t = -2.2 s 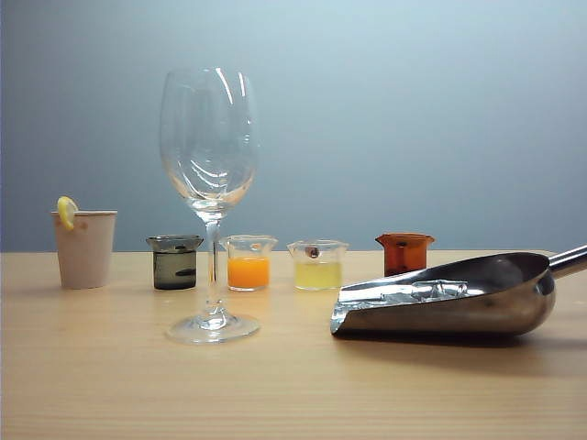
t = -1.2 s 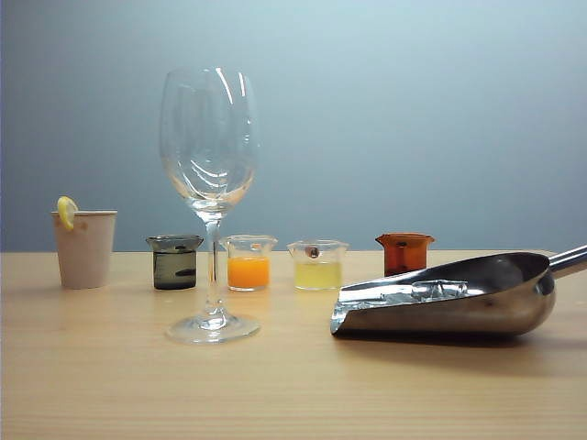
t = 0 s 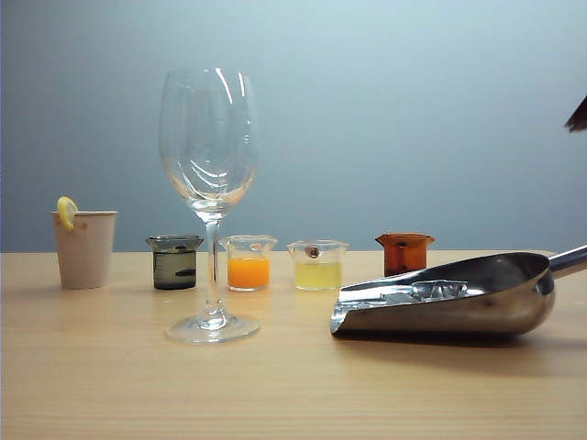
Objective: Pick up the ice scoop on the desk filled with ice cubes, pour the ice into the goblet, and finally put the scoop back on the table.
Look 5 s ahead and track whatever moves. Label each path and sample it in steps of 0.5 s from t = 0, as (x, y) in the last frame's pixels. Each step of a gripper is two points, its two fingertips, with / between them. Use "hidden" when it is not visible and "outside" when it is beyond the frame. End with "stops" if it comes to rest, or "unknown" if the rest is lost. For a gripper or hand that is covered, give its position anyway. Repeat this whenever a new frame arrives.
metal ice scoop: (460, 297) (460, 297) (460, 297) (460, 297) (460, 297) (460, 297) (461, 297) (461, 297) (461, 296) (437, 263) (403, 186)
clear ice cubes: (411, 300) (411, 300) (411, 300) (411, 300) (411, 300) (411, 300) (410, 300) (409, 300) (403, 300) (379, 264) (351, 185)
robot's right gripper: (578, 125)/(582, 130) outside outside outside (579, 210)/outside (584, 215)/outside outside outside outside (581, 254)/(585, 268) (510, 179)/(513, 191)

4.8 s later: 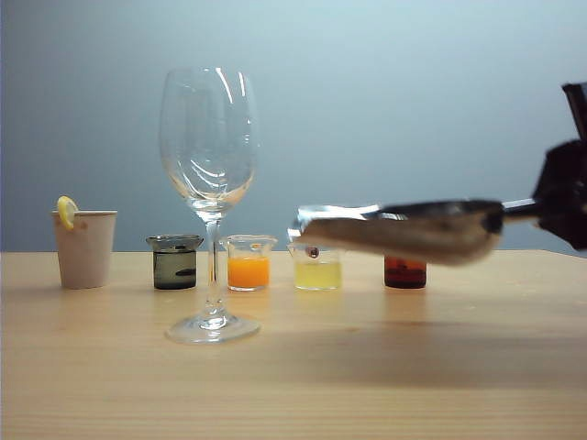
metal ice scoop: (415, 230) (389, 137) (360, 49) (337, 35) (323, 44) (330, 57) (327, 53) (325, 47) (324, 45) stops
clear ice cubes: (360, 229) (342, 137) (319, 49) (293, 34) (283, 49) (287, 65) (284, 61) (281, 54) (277, 53) (262, 67) (221, 117)
robot's right gripper: (543, 216)/(547, 229) (497, 141)/(500, 152) (454, 63)/(457, 73) (423, 62)/(426, 72) (399, 56)/(403, 65) (399, 63)/(404, 72) (400, 60)/(404, 69) (393, 47)/(397, 57) (390, 39)/(394, 49) (383, 37)/(388, 47) (384, 37)/(389, 47)

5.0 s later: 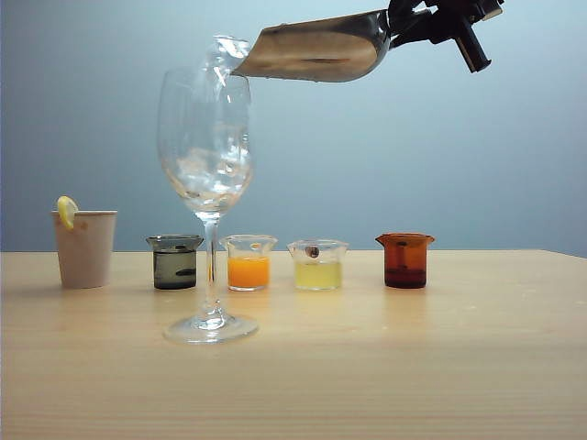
metal ice scoop: (320, 48) (320, 48) (318, 25) (337, 39) (464, 107) (575, 172) (571, 244) (571, 260) stops
clear ice cubes: (222, 116) (207, 142) (206, 155) stops
robot's right gripper: (384, 37)/(389, 47) (385, 37)/(389, 47) (385, 8)/(389, 17) (398, 35)/(402, 45) (517, 102)/(522, 111) outside outside outside outside outside outside

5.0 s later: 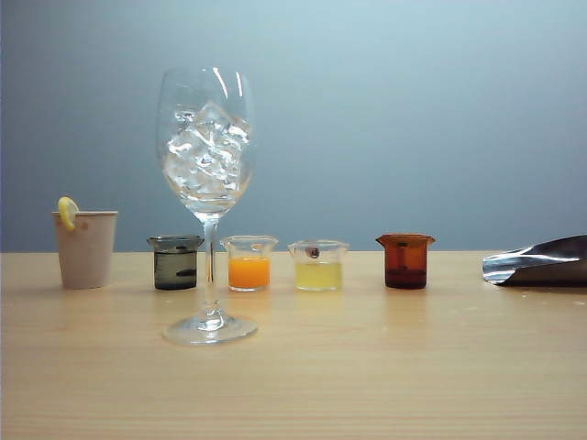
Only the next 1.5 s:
robot's left gripper: outside outside (13, 186)/(13, 186) (14, 186)/(14, 186)

